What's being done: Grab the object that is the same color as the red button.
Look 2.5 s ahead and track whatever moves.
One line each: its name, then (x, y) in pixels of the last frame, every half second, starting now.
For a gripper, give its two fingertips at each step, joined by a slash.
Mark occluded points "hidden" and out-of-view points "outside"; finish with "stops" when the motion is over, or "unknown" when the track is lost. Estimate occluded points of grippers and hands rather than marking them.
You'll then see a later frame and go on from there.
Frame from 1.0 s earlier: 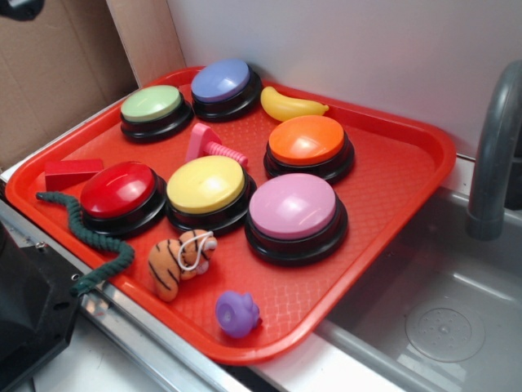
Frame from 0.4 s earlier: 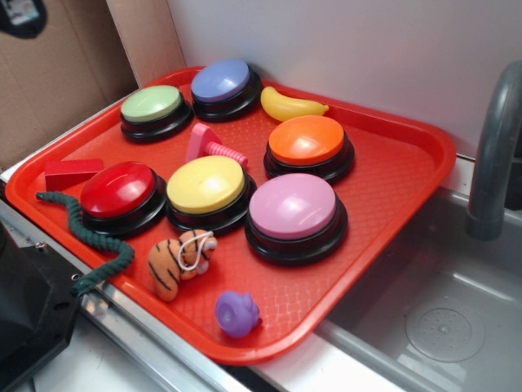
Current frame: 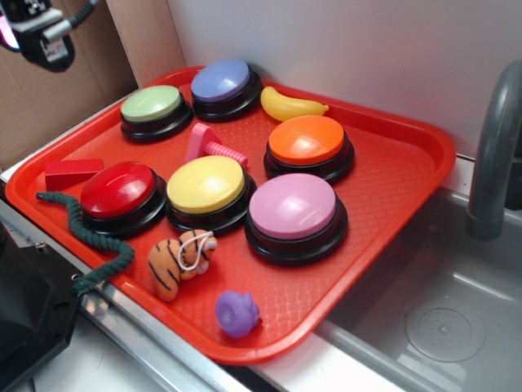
robot's right gripper: (26, 50)/(61, 64) (34, 86)/(63, 107) (48, 116)/(71, 145) (53, 140)/(73, 169) (54, 160)/(73, 187) (54, 169)/(70, 189)

